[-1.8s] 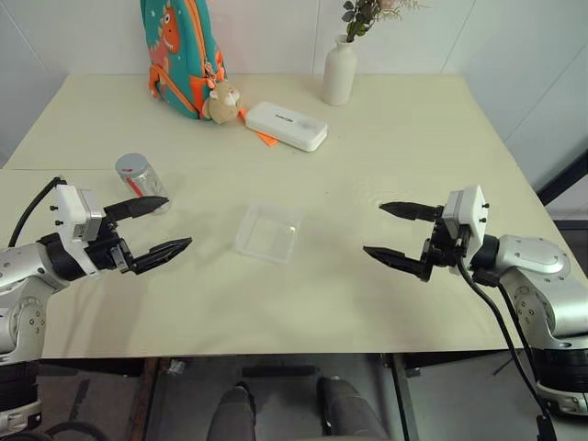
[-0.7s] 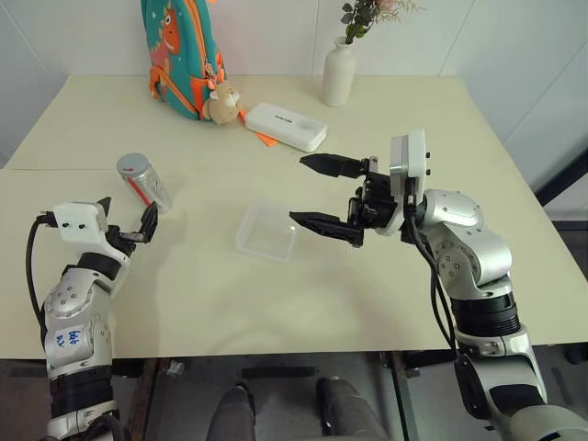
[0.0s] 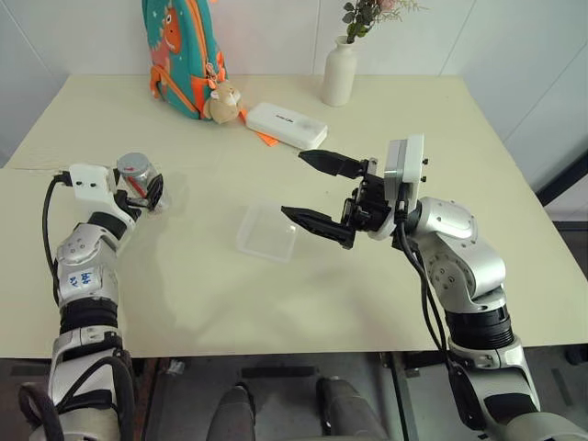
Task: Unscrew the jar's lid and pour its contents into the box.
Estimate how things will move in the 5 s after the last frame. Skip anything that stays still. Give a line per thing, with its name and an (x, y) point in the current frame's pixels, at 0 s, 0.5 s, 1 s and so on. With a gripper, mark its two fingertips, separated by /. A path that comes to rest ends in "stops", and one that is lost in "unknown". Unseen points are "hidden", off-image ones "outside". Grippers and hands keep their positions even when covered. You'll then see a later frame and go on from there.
silver can-shaped jar with red stripe: (146, 186) (145, 183) (200, 186) (255, 201) (267, 210) (268, 218) (270, 230) (257, 228) (254, 223) (256, 216) (254, 214)
grey round lid with red arrow: (132, 165) (132, 161) (191, 160) (250, 173) (263, 182) (265, 190) (268, 202) (254, 199) (251, 195) (252, 188) (250, 186)
left gripper: (118, 169)/(161, 174) (120, 170)/(159, 171) (193, 171)/(216, 180) (259, 186)/(270, 202) (271, 196)/(281, 214) (276, 199)/(284, 222) (280, 208)/(287, 237) (269, 205)/(276, 235) (265, 200)/(273, 231) (267, 195)/(274, 222) (264, 192)/(273, 217)
right gripper: (298, 154)/(280, 209) (301, 154)/(282, 206) (283, 142)/(261, 191) (255, 142)/(231, 186) (246, 154)/(225, 188) (242, 168)/(233, 201) (236, 186)/(240, 222) (243, 168)/(246, 217) (229, 163)/(223, 212) (220, 158)/(211, 205) (241, 154)/(235, 202)

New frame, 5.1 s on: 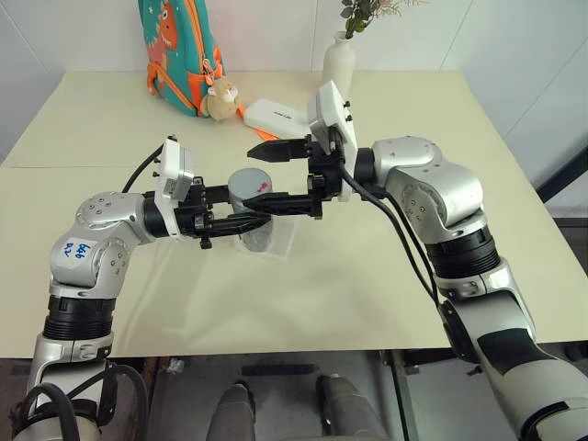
silver can-shaped jar with red stripe: (254, 213) (252, 216) (250, 219) stops
grey round lid with red arrow: (250, 186) (248, 188) (246, 191) (246, 191) (245, 191) (244, 191) (244, 193) (242, 196) (243, 199) (245, 198) (244, 158)
left gripper: (264, 191)/(272, 217) (262, 194)/(270, 221) (261, 197)/(268, 226) stops
right gripper: (246, 153)/(242, 202) (240, 156)/(236, 206) (234, 159)/(230, 209) (236, 163)/(230, 211) (247, 165)/(241, 211) (255, 166)/(250, 210) (270, 160)/(264, 200) (275, 171)/(273, 210) (245, 169)/(242, 211) (232, 168)/(225, 210) (226, 137)/(219, 168)

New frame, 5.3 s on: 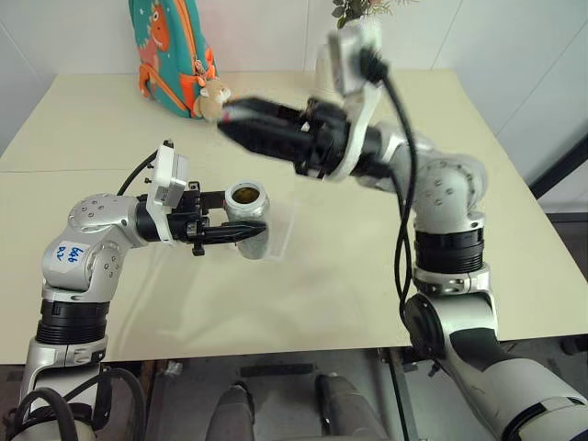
silver can-shaped jar with red stripe: (248, 219) (234, 212) (221, 195) (211, 180) (216, 170) (231, 155) (235, 140) (184, 133) (122, 158) (109, 186) (109, 193)
grey round lid with red arrow: (243, 118) (350, 173) (375, 220) (374, 224) (379, 225) stops
small brown pellet: hidden hidden hidden hidden hidden hidden (278, 236) (292, 238) stops
left gripper: (259, 198)/(267, 225) (245, 192)/(253, 218) (230, 176)/(240, 199) (219, 164)/(231, 187) (222, 166)/(236, 173) (238, 166)/(252, 152) (245, 153)/(258, 145) (181, 133)/(202, 129) (100, 146)/(135, 146) (84, 178)/(122, 174) (80, 198)/(124, 197)
right gripper: (223, 106)/(218, 125) (344, 159)/(329, 174) (383, 189)/(363, 206) (373, 170)/(352, 205) (343, 177)/(325, 220) (343, 177)/(322, 215) (345, 183)/(325, 221) (350, 190)/(330, 231) (350, 192)/(331, 234) (345, 193)/(327, 235) (340, 194)/(323, 236)

